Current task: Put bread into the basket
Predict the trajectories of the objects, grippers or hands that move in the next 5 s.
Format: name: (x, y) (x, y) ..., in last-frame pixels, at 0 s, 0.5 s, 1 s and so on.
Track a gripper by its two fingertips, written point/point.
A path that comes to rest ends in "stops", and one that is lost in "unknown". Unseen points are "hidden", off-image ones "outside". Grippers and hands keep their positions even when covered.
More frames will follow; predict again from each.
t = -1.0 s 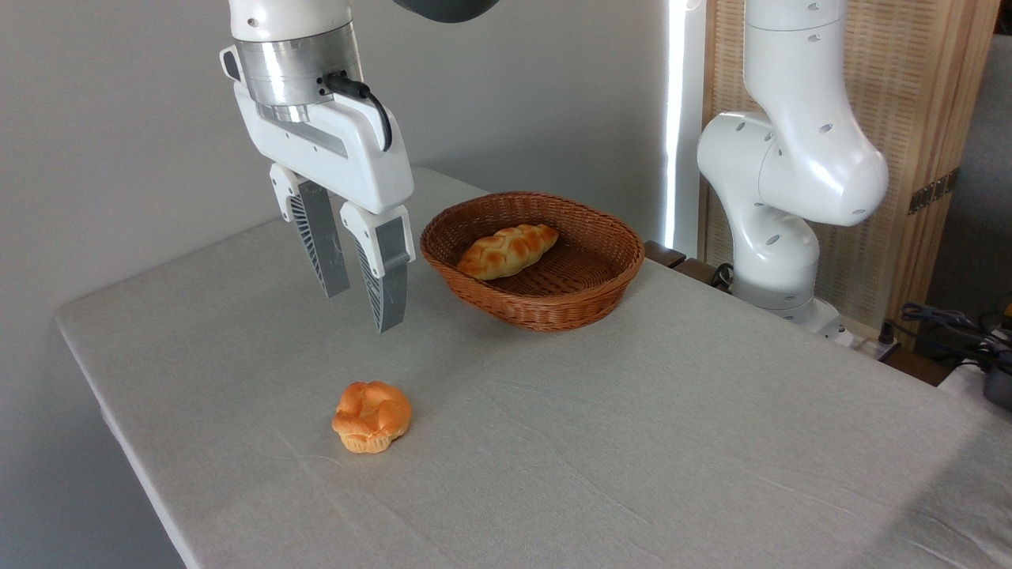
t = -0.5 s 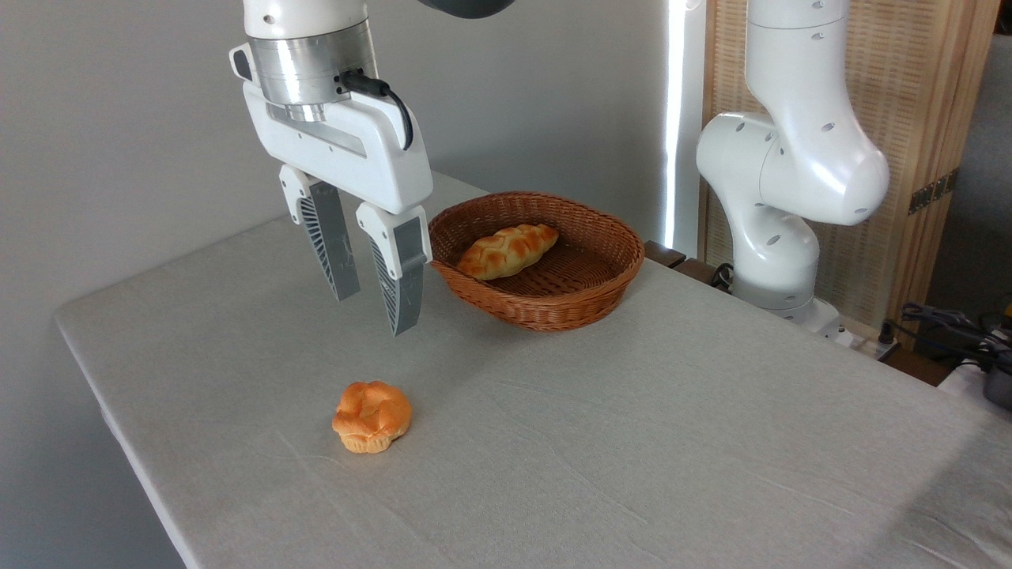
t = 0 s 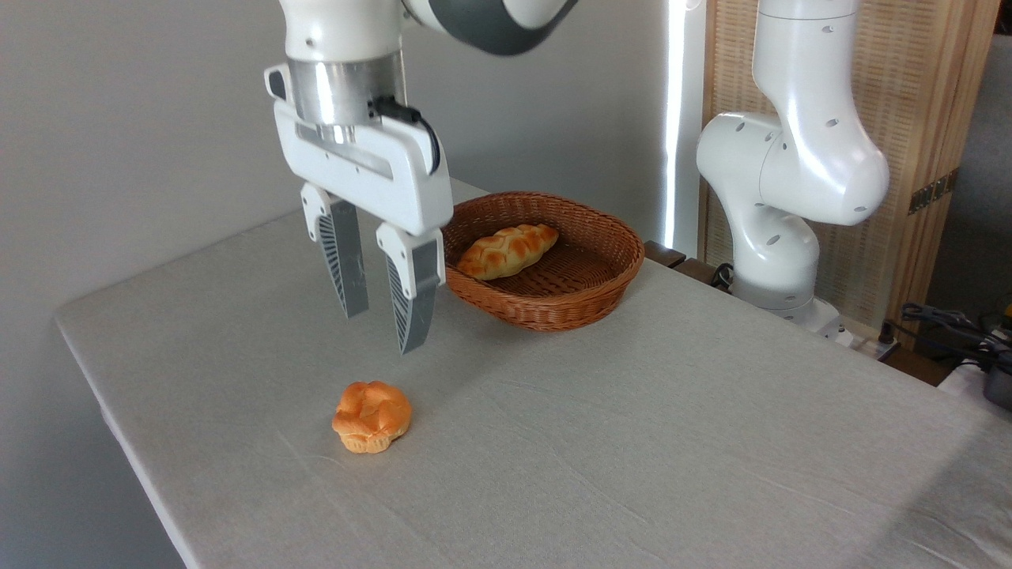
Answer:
round orange bread bun: (372, 417) (372, 417) (369, 416) (367, 415) (364, 401) (379, 351) (424, 287) (504, 260) (538, 252) (541, 257) (544, 261)
robot gripper: (357, 315)/(413, 349) (364, 357)/(403, 395) (364, 372)/(396, 404) (364, 388)/(390, 412) (363, 382)/(383, 403) (377, 328)/(395, 344) (422, 264)/(439, 278) (501, 240)/(516, 253) (514, 233)/(531, 250) (481, 237)/(505, 261) (455, 240)/(484, 270)

